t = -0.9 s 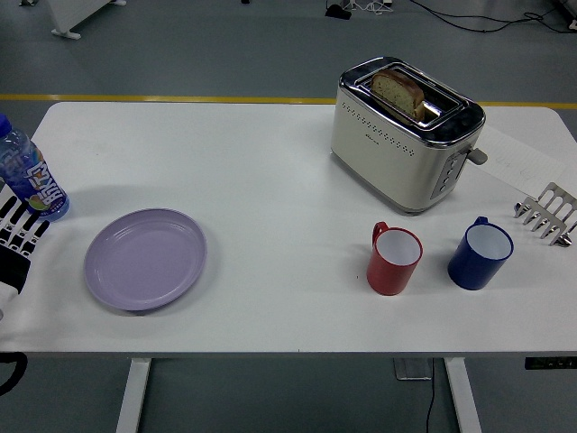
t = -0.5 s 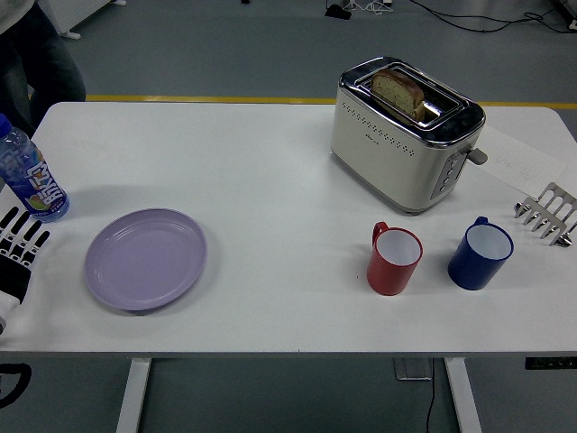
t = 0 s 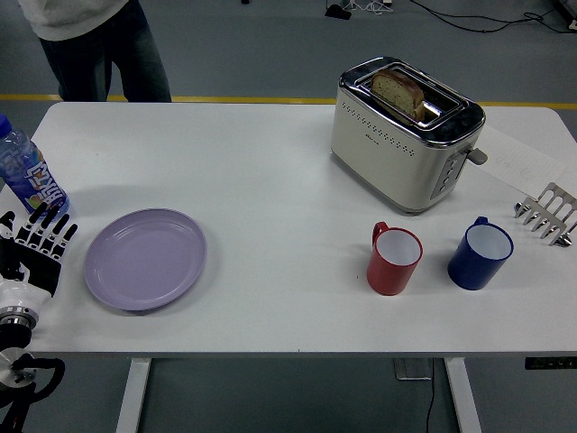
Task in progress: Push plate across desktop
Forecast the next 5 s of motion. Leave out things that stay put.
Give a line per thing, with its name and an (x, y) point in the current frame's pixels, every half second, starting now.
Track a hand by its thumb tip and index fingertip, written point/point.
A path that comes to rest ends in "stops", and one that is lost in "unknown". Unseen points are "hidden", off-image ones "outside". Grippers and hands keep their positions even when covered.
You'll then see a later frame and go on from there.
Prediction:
purple plate: (145, 259) (145, 259) (150, 258) (158, 258) (172, 261) (191, 268) (208, 274) (225, 281) (240, 290) (247, 293) (247, 293)
black and white robot hand: (11, 214)/(45, 204) (30, 215)/(64, 206) (43, 214)/(77, 205) (56, 212)/(90, 204) (74, 212)/(106, 204) (95, 214)/(127, 207) (115, 215)/(147, 209) (138, 215)/(169, 210) (157, 216)/(188, 213) (167, 217)/(197, 216) (146, 216)/(177, 212)

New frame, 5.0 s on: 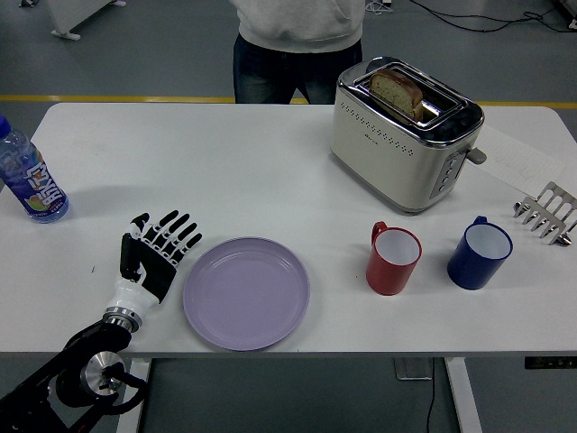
black and white robot hand: (146, 216)/(177, 212) (66, 198)/(98, 189) (4, 197)/(38, 185) (0, 189)/(9, 177) (0, 186)/(13, 173) (0, 186)/(13, 173) (0, 189)/(14, 176) (0, 192)/(16, 180) (0, 192)/(16, 179) (0, 190)/(15, 177) (0, 188)/(13, 176)

